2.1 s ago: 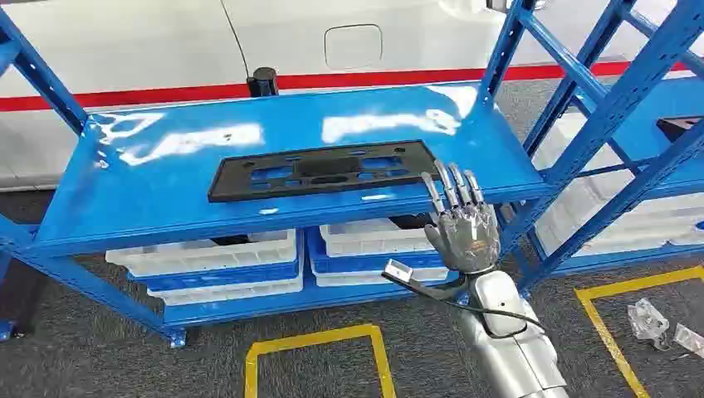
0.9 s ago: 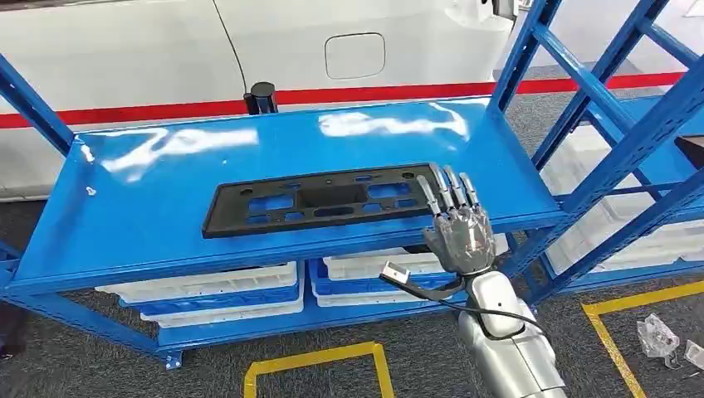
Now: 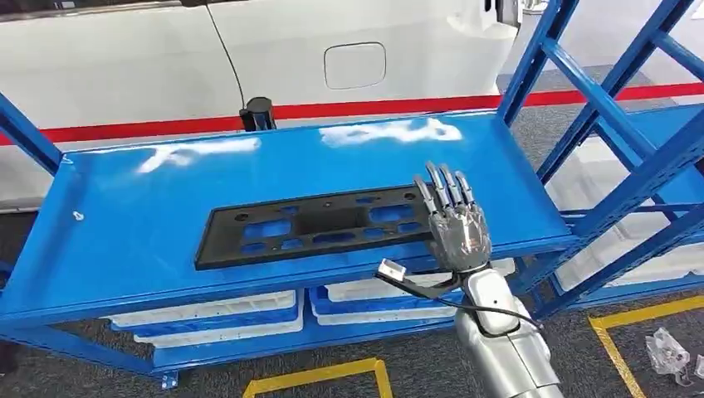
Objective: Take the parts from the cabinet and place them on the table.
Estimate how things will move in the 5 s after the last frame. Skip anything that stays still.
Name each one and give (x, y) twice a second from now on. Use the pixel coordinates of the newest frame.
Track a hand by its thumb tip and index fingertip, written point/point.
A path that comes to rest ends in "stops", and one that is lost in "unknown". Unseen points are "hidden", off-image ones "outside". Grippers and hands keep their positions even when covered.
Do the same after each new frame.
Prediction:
black plastic license plate holder: (320, 224) (316, 230) (316, 230) (327, 225) (331, 218) (341, 209) (349, 194) (360, 209) (369, 258) (374, 263) (387, 287)
five-fingered robot hand: (433, 218)/(417, 178) (431, 215)/(413, 177) (429, 212)/(412, 180) (427, 211)/(415, 187) (429, 213)/(421, 195) (436, 212)/(430, 194) (448, 213)/(443, 195) (469, 224)/(466, 206) (490, 233)/(485, 215) (519, 229)/(515, 210) (533, 241)/(526, 223)

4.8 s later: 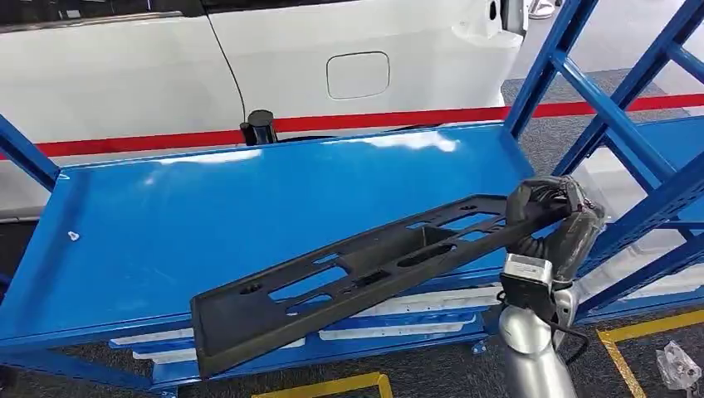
black plastic license plate holder: (375, 272) (405, 309) (401, 318) (405, 316) (408, 316) (409, 314) (416, 315) (431, 321) (427, 329) stops
five-fingered robot hand: (517, 231)/(512, 213) (557, 257)/(549, 236) (559, 262)/(551, 241) (563, 266)/(555, 245) (567, 268)/(559, 248) (567, 267)/(559, 246) (572, 273)/(564, 252) (584, 287)/(576, 267) (583, 298)/(575, 278) stops

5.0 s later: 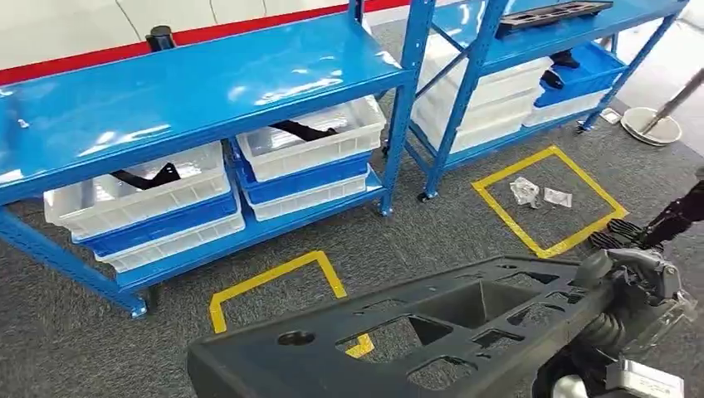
black plastic license plate holder: (424, 332) (424, 332) (424, 332) (423, 332) (423, 331) (425, 332) (429, 334) (435, 337) (438, 338) (435, 339) (428, 342)
five-fingered robot hand: (584, 301)/(576, 281) (584, 298)/(576, 278) (584, 295)/(576, 275) (582, 290)/(575, 269) (579, 287)/(571, 266) (578, 288)/(570, 267) (582, 292)/(575, 271) (583, 299)/(576, 279) (584, 301)/(576, 282) (580, 299)/(572, 279) (572, 298)/(564, 277)

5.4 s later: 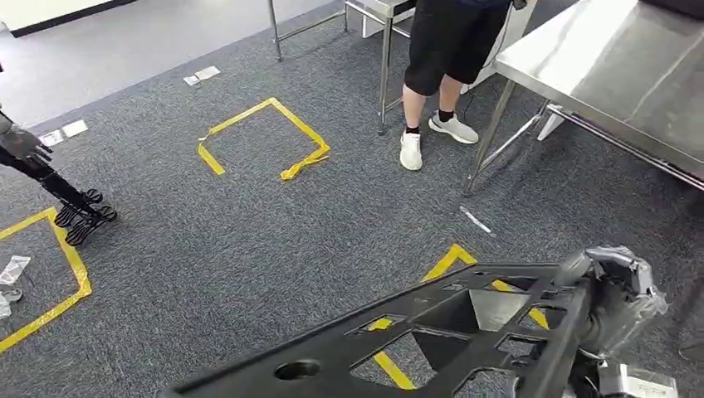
black plastic license plate holder: (422, 344) (407, 331) (393, 320) (387, 318) (395, 319) (406, 325) (410, 332) (406, 331) stops
five-fingered robot hand: (567, 297)/(558, 276) (527, 260)/(516, 240) (508, 241)/(497, 222) (508, 241)/(497, 222) (519, 248)/(508, 229) (533, 265)/(522, 246) (544, 281)/(535, 262) stops

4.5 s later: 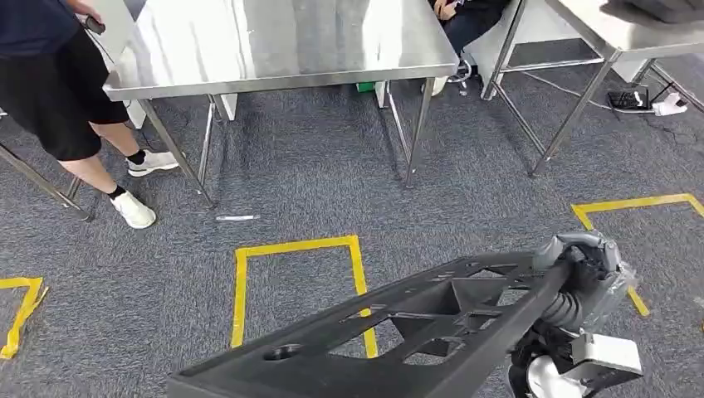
five-fingered robot hand: (544, 283)/(535, 263) (543, 284)/(533, 264) (537, 274)/(527, 254) (533, 271)/(523, 251) (531, 270)/(521, 251) (532, 272)/(523, 252) (534, 273)/(524, 254) (534, 275)/(524, 256) (533, 276)/(523, 257) (535, 274)/(525, 254) (528, 269)/(518, 250)

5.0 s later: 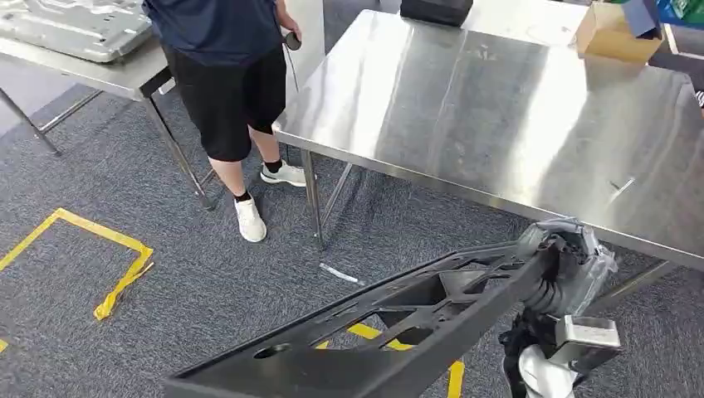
five-fingered robot hand: (528, 269)/(518, 250) (528, 267)/(518, 247) (527, 269)/(517, 249) (526, 271)/(515, 251) (525, 273)/(514, 253) (524, 276)/(513, 256) (526, 278)/(515, 258) (522, 277)/(511, 258) (518, 277)/(507, 258) stops

